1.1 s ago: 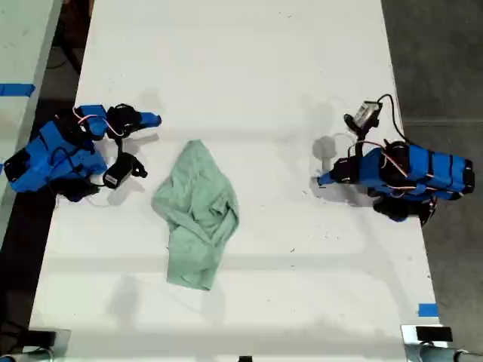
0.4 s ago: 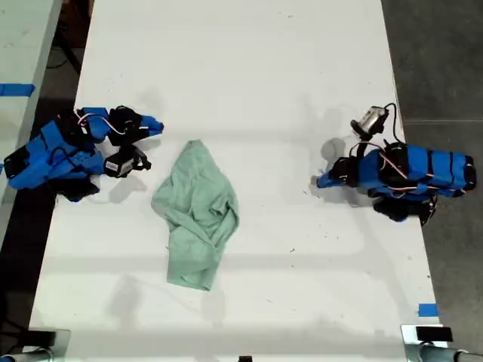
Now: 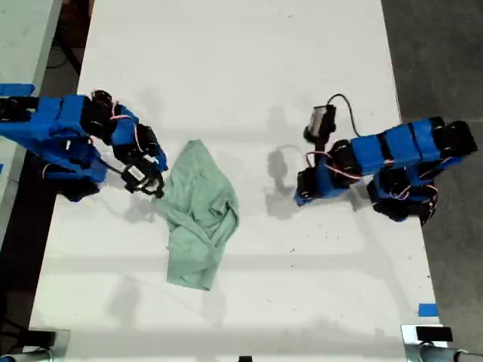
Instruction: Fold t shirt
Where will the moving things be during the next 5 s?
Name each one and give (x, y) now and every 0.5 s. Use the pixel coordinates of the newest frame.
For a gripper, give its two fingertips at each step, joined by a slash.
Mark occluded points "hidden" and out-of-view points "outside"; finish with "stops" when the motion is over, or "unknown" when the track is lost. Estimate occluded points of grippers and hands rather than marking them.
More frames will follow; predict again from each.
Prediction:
green t-shirt: (196, 215) (196, 214) (196, 214) (197, 219) (198, 229) (198, 241) (200, 241) (197, 249) (185, 221) (179, 201) (180, 201)
robot's left gripper: (169, 166)/(169, 166) (172, 251)/(172, 251) (176, 270)/(195, 268) (184, 276)/(186, 276) (162, 295)/(162, 295) (164, 298)/(182, 300) (192, 302)/(200, 304) (174, 302)/(175, 303) (164, 223)/(165, 222) (154, 171)/(176, 158) (151, 119)/(151, 119)
robot's right gripper: (303, 199)/(302, 199) (248, 251)/(248, 251) (210, 268)/(202, 274) (208, 268)/(206, 269) (226, 286)/(225, 288) (221, 292)/(220, 294) (220, 290)/(219, 292) (216, 289)/(215, 291) (206, 214)/(205, 215) (224, 166)/(201, 171) (312, 150)/(311, 150)

